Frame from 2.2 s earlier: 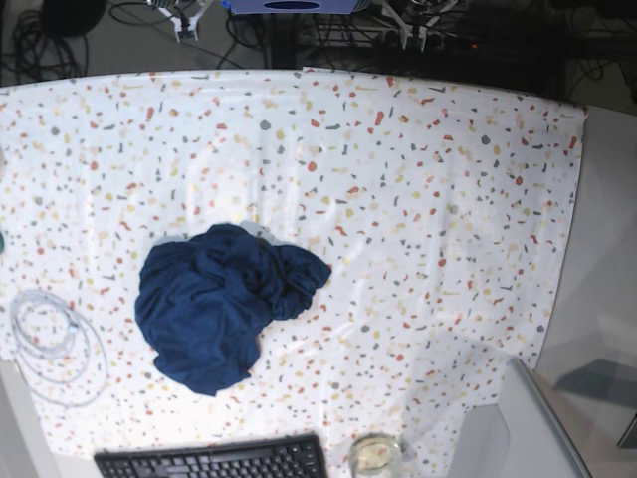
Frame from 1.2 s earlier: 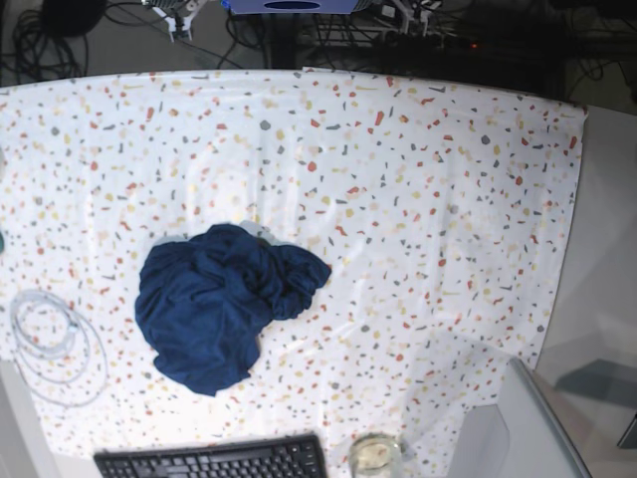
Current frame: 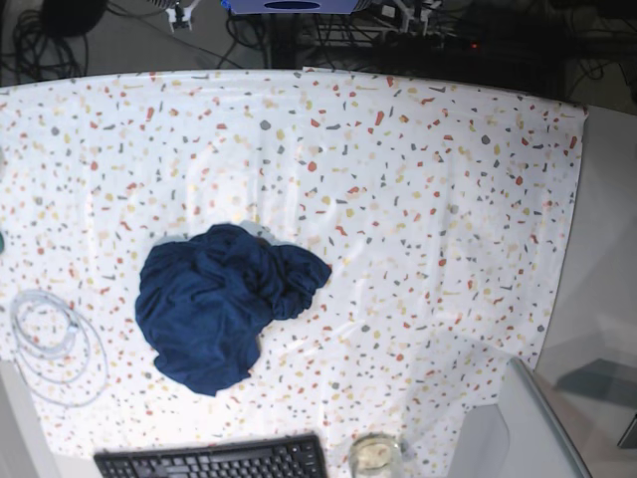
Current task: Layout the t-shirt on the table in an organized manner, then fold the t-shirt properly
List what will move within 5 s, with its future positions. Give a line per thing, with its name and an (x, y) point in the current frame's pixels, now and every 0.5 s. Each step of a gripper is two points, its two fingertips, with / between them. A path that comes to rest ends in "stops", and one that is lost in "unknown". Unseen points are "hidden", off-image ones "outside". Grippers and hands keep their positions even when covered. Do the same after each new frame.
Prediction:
navy blue t-shirt: (223, 303) (223, 303) (223, 303) (223, 303) (223, 303) (223, 303) (223, 301) (211, 287) (203, 274) (204, 269) (210, 270)
robot's left gripper: outside outside outside (426, 132)/(426, 132) (432, 175)/(408, 175) (451, 188)/(448, 188) (429, 210)/(426, 209) (357, 281)/(354, 280) (471, 221)/(468, 221) (503, 190)/(501, 190) (498, 193)/(494, 194)
robot's right gripper: outside outside (154, 20)/(154, 20) (188, 208)/(179, 210) (275, 313)/(218, 341) (256, 315)/(236, 325) (245, 323)/(242, 325) (133, 273)/(130, 273) (105, 260)/(64, 258) (176, 331)/(129, 340) (159, 337)/(156, 337)

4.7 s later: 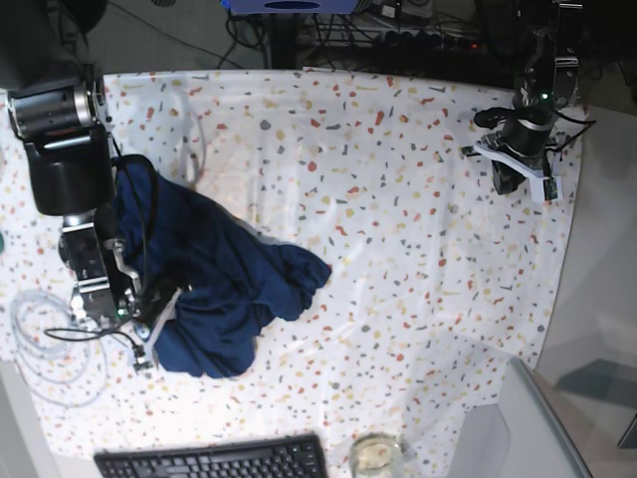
navy blue t-shirt: (204, 269) (214, 271) (215, 256) (205, 227) (204, 213) (204, 212) (210, 207) (213, 200) (216, 197) (219, 194) (226, 190)
robot's left gripper: (500, 190)/(497, 190) (472, 206)/(448, 206) (425, 290)/(385, 285) (515, 246)/(479, 251) (532, 209)/(498, 217) (530, 209)/(496, 216) (533, 227)/(499, 234) (535, 223)/(501, 230) (532, 222)/(498, 230) (534, 214)/(500, 221) (477, 252)/(440, 253)
robot's right gripper: (159, 314)/(132, 319) (161, 340)/(157, 341) (200, 211)/(197, 212) (213, 100)/(191, 108) (210, 271)/(168, 279) (197, 276)/(195, 276) (266, 141)/(265, 141) (269, 76)/(269, 77) (263, 234)/(208, 256) (242, 234)/(241, 235) (335, 125)/(333, 126)

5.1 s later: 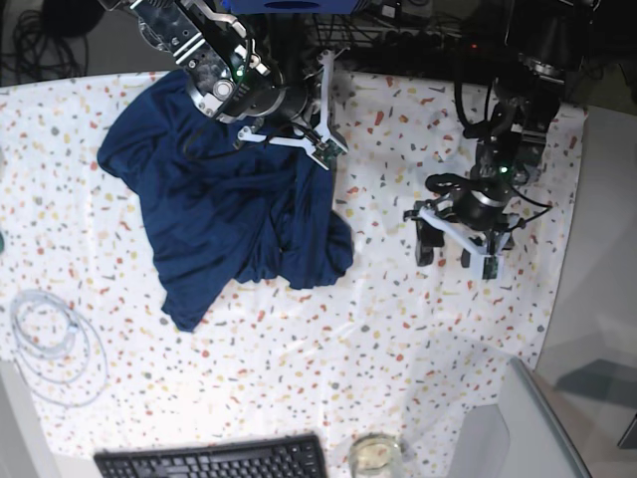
navy blue t-shirt: (227, 189) (227, 188) (227, 186) (227, 185) (229, 206) (230, 245) (228, 256) (228, 256) (228, 256) (220, 249) (218, 246)
robot's left gripper: (454, 263)/(416, 261) (446, 242)/(409, 239) (561, 204)/(529, 216) (552, 181)/(519, 191) (552, 180)/(519, 189) (553, 173)/(520, 183) (521, 211)/(484, 216) (455, 236)/(416, 234) (455, 238)/(416, 235) (459, 236)/(421, 234) (525, 215)/(489, 218)
robot's right gripper: (328, 115)/(327, 116) (320, 102)/(319, 102) (270, 288)/(224, 301) (234, 293)/(197, 297) (230, 370)/(229, 370) (167, 459)/(165, 459) (221, 357)/(177, 367) (288, 205)/(252, 218) (249, 175)/(248, 175) (168, 142)/(166, 142) (284, 185)/(252, 202)

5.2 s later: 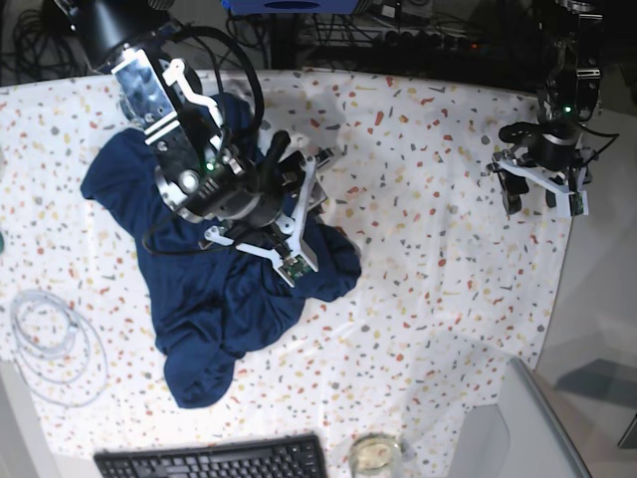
robot's left gripper: (542, 205)/(507, 210) (540, 200)/(504, 205) (538, 200)/(502, 206) (533, 192)/(498, 198) (533, 195)/(498, 201) (468, 226)/(429, 224) (384, 267)/(345, 260) (400, 250)/(362, 241) (355, 240)/(355, 239) (252, 290)/(230, 281) (226, 301)/(193, 307)
robot's right gripper: (318, 214)/(288, 231) (299, 194)/(299, 194) (308, 179)/(298, 185) (300, 212)/(282, 221) (319, 150)/(313, 153) (278, 239)/(228, 261) (240, 244)/(194, 256) (209, 242)/(205, 243) (145, 257)/(141, 258) (110, 225)/(106, 225) (93, 224)/(89, 224)

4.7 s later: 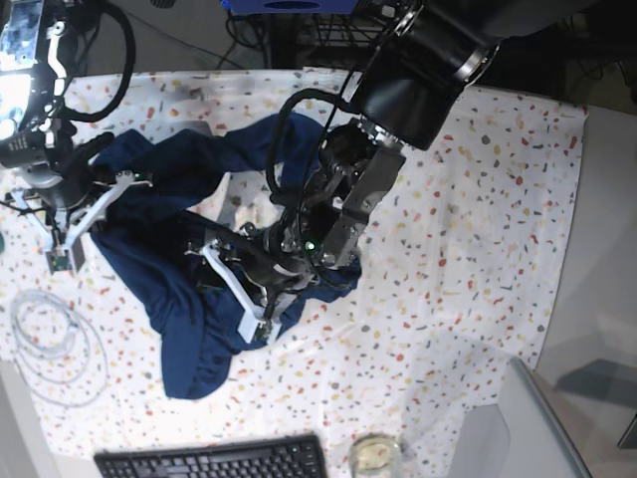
navy blue t-shirt: (219, 246) (218, 245) (217, 242) (218, 240) (219, 237) (219, 237) (219, 237) (219, 233) (220, 226) (223, 220) (230, 215)
robot's left gripper: (235, 291)/(200, 282) (228, 309)/(193, 327) (221, 318)/(180, 337) (313, 281)/(308, 281) (410, 276)/(410, 276) (495, 239)/(495, 239) (510, 226)/(509, 226) (447, 214)/(447, 214) (302, 244)/(302, 244) (305, 327)/(305, 327) (442, 329)/(442, 329)
robot's right gripper: (101, 232)/(97, 232) (95, 223)/(91, 223) (113, 207)/(109, 208) (106, 153)/(103, 153) (129, 222)/(78, 226) (186, 331)/(144, 335) (160, 315)/(158, 315) (169, 389)/(166, 389) (175, 376)/(173, 376) (280, 256)/(277, 258) (363, 204)/(362, 205)

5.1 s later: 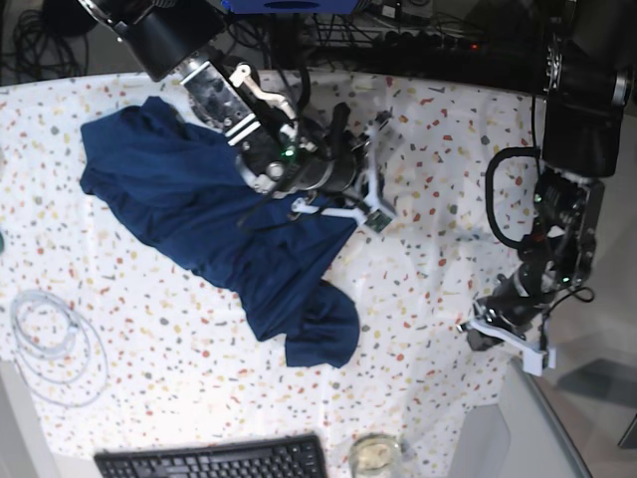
navy blue t-shirt: (231, 213) (247, 208) (247, 208) (247, 208) (254, 207) (262, 207) (266, 207) stops
robot's left gripper: (475, 348)/(475, 348) (565, 196)/(565, 196) (551, 151)/(551, 151) (562, 146)/(562, 146) (600, 130)/(600, 130) (597, 134)/(597, 134) (540, 152)/(540, 152) (596, 142)/(596, 142) (598, 130)/(598, 131) stops
robot's right gripper: (381, 175)/(380, 177) (410, 143)/(381, 179) (330, 192)/(296, 209) (334, 194)/(329, 196) (405, 216)/(404, 218) (458, 199)/(431, 239) (339, 212)/(336, 214) (341, 228)/(308, 241) (325, 238)/(299, 246) (318, 303)/(317, 303) (260, 345)/(253, 344)

